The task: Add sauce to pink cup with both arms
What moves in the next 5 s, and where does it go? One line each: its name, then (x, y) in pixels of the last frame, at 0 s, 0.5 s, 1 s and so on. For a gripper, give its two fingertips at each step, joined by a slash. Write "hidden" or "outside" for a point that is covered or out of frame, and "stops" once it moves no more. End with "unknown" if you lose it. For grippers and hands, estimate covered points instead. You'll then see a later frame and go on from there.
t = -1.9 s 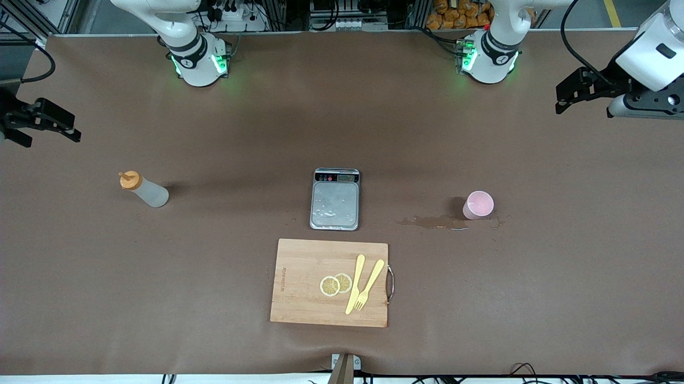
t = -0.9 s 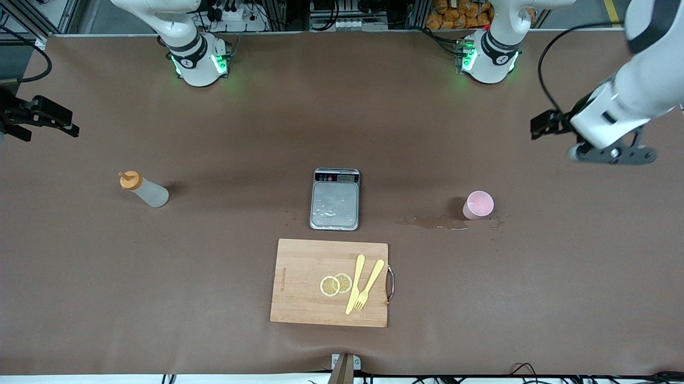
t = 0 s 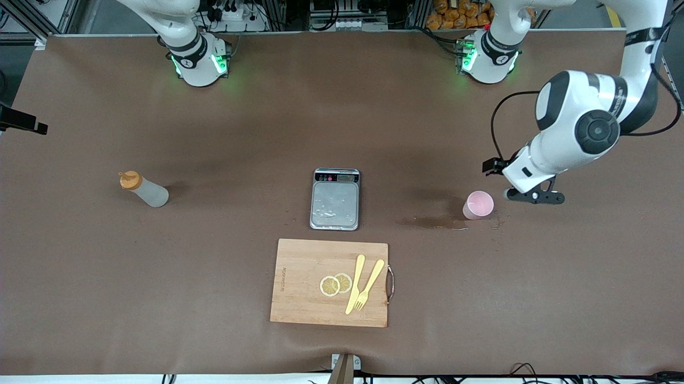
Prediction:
pink cup: (478, 205) (478, 205) (478, 205) (478, 205) (478, 205) (477, 206) (477, 207) (435, 192) (382, 182) (346, 186) (338, 198)
robot's left gripper: (488, 174)/(521, 177) (485, 190)/(516, 192) (479, 203)/(508, 204) (476, 205)/(504, 206) (479, 207)/(490, 207) (483, 208)/(485, 208) (487, 212)/(488, 211) (446, 194)/(448, 194) (382, 178)/(384, 178) (352, 187)/(353, 187) (338, 197)/(339, 196)
robot's right gripper: (8, 127)/(46, 131) (26, 138)/(57, 150) (13, 126)/(37, 145) (31, 132)/(46, 156) (57, 145)/(64, 171) (83, 158)/(84, 185) (101, 171)/(98, 198) (119, 174)/(117, 200) (132, 176)/(132, 202) (143, 179)/(145, 205) (146, 181)/(147, 204)

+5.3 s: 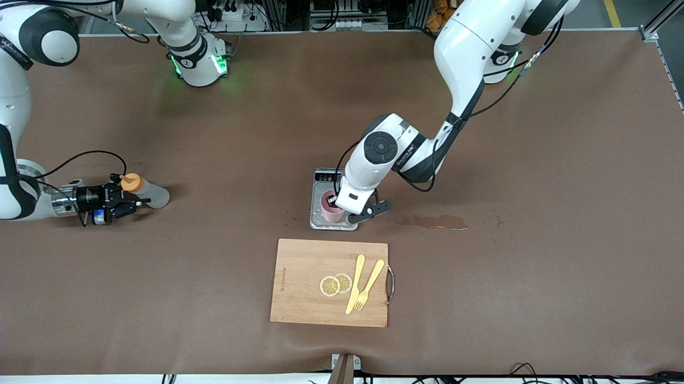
sauce bottle with orange cap: (146, 191) (145, 193) (140, 198) (141, 201) (151, 204) (181, 204) (209, 200) (237, 194) (257, 189) (263, 185) (264, 187)
robot's left gripper: (340, 205)/(341, 205) (332, 209)/(348, 204) (337, 202)/(365, 193) (364, 196)/(395, 186) (419, 191)/(453, 188) (444, 159)/(479, 160) (487, 150)/(524, 152) (528, 137)/(568, 144) (549, 118)/(594, 125) (559, 112)/(605, 118) (562, 117)/(608, 123)
robot's right gripper: (148, 185)/(150, 199) (148, 187)/(149, 201) (140, 193)/(141, 204) (140, 197)/(142, 209) (151, 198)/(153, 211) (176, 199)/(178, 212) (200, 192)/(201, 205) (231, 185)/(231, 199) (245, 180)/(244, 193) stops

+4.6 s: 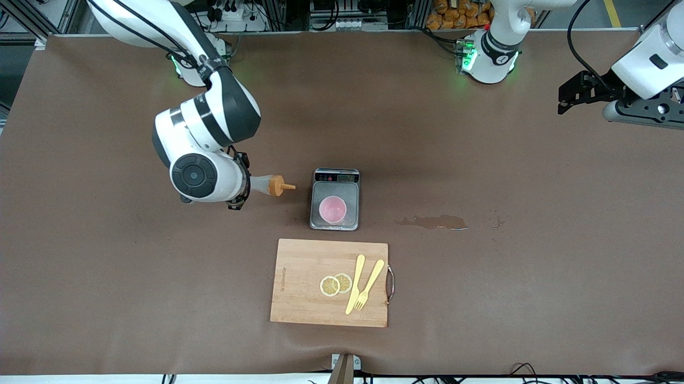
sauce bottle with orange cap: (263, 185) (264, 188) (275, 193) (284, 197) (288, 199) (287, 201) (285, 203) (277, 205) (266, 208) (239, 204) (187, 199)
robot's right gripper: (247, 175)/(245, 188) (247, 178)/(245, 190) (261, 183)/(259, 195) (267, 189)/(264, 201) (270, 191)/(267, 203) (269, 190)/(266, 202) (266, 193)/(263, 204) (264, 195)/(261, 207) (254, 197)/(252, 210) (229, 195)/(230, 208) (173, 191)/(177, 204)

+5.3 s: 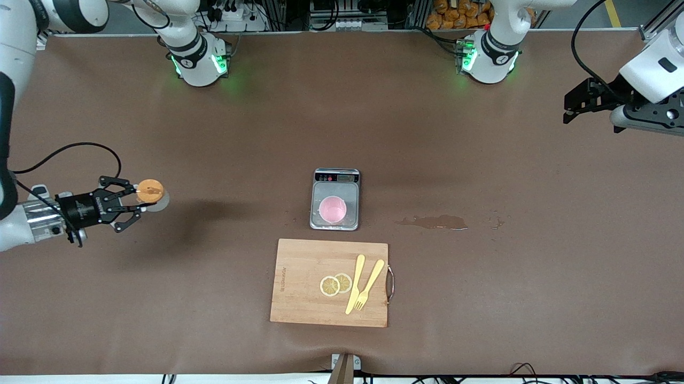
robot's left gripper: (566, 121)/(613, 128) (566, 121)/(612, 129) (565, 121)/(612, 129) (566, 121)/(612, 129) (566, 121)/(612, 129) (566, 121)/(612, 129) (568, 122)/(615, 129) (570, 123)/(616, 130) (574, 123)/(620, 130) (577, 128)/(624, 134) (582, 133)/(630, 138)
robot's right gripper: (151, 188)/(155, 201) (144, 190)/(148, 202) (147, 190)/(150, 201) (152, 190)/(154, 201) (156, 191)/(158, 201) (151, 187)/(156, 209) (143, 188)/(149, 214) (121, 184)/(130, 211) (87, 173)/(100, 200) (62, 160)/(86, 183) (48, 141)/(77, 161)

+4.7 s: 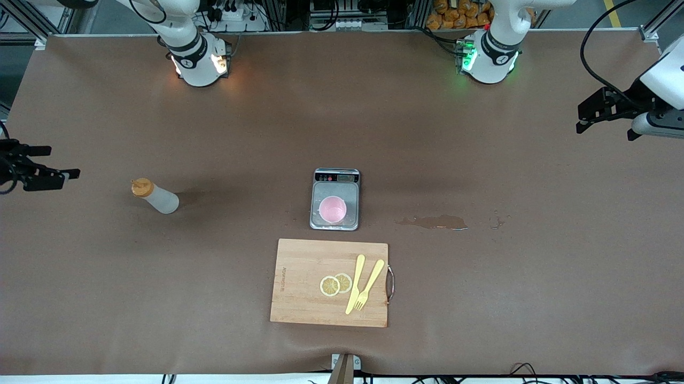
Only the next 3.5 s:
robot's right gripper: (53, 152)/(79, 173) (52, 135)/(83, 154) (54, 117)/(89, 130) (45, 132)/(87, 130) (32, 143)/(77, 135) (30, 135)/(74, 129) stops

